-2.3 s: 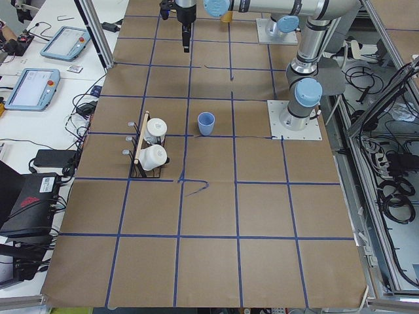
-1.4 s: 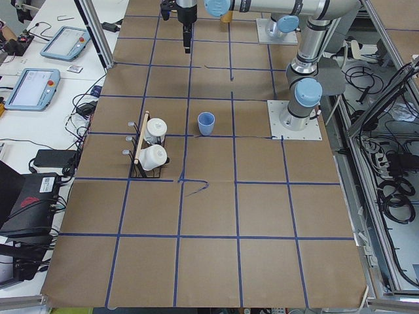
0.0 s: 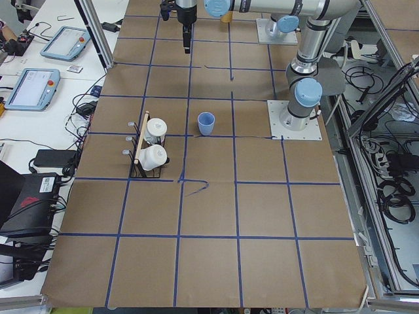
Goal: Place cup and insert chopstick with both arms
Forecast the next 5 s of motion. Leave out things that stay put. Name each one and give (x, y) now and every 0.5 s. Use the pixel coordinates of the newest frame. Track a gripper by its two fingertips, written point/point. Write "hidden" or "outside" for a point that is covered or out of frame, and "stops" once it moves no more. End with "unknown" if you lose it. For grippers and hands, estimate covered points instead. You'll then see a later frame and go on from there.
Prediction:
robot's left gripper: (188, 54)/(189, 42) (188, 54)/(189, 42) (191, 58)/(192, 46) (198, 64)/(198, 52) (201, 67)/(202, 55) (202, 68)/(202, 56) (203, 70)/(204, 58) (204, 70)/(204, 58) (205, 71)/(205, 59) (205, 72)/(205, 60) (202, 75)/(203, 64)
robot's right gripper: outside outside outside outside outside outside outside outside (223, 3)/outside (227, 0)/outside outside

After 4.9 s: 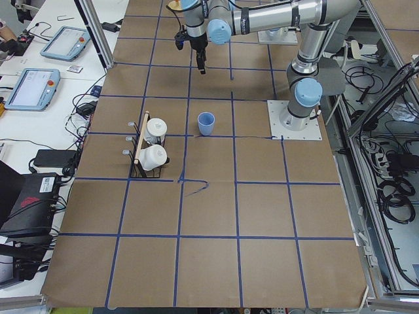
blue plastic cup: (206, 124) (206, 124) (206, 124) (206, 124) (206, 124) (206, 124) (206, 124) (206, 125) (203, 123) (189, 103) (173, 75)
robot's left gripper: (204, 74)/(204, 62) (197, 80)/(199, 67) (193, 86)/(195, 73) (191, 94)/(193, 82) (201, 107)/(202, 94) (208, 114)/(209, 101) (213, 123)/(213, 109) (210, 123)/(210, 113) (206, 118)/(207, 118) (190, 98)/(190, 97) (173, 69)/(172, 68)

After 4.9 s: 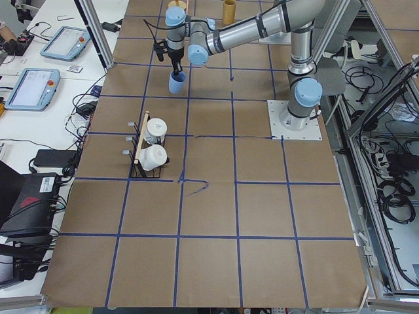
blue plastic cup: (177, 82) (170, 66) (170, 61) (169, 58) stops
pink chopstick: (187, 3) hidden hidden hidden hidden hidden hidden hidden (170, 27) (170, 31) (171, 34)
robot's left gripper: (177, 76)/(177, 76) (165, 56)/(165, 55) (167, 52)/(166, 52) (168, 51)/(168, 51) (168, 53)/(163, 45) (160, 44)/(154, 33) (158, 46)/(155, 35) (176, 52)/(176, 42) (194, 55)/(196, 43) (188, 55)/(191, 42) (188, 55)/(190, 42)
robot's right gripper: outside outside outside outside outside outside outside outside (175, 9)/(175, 8) (175, 18)/(175, 17) (175, 20)/(175, 20)

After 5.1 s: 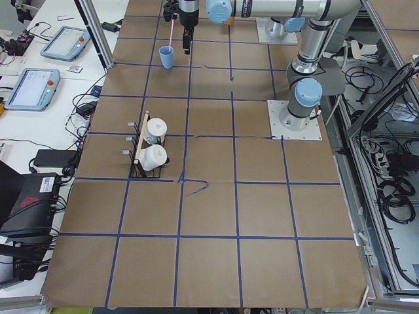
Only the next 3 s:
pink chopstick: (172, 35) (172, 37) (172, 40) (173, 46) stops
robot's right gripper: (175, 21)/(175, 20) (175, 25)/(175, 24) (175, 26)/(174, 25) (177, 26)/(174, 21) (187, 1)/outside outside outside

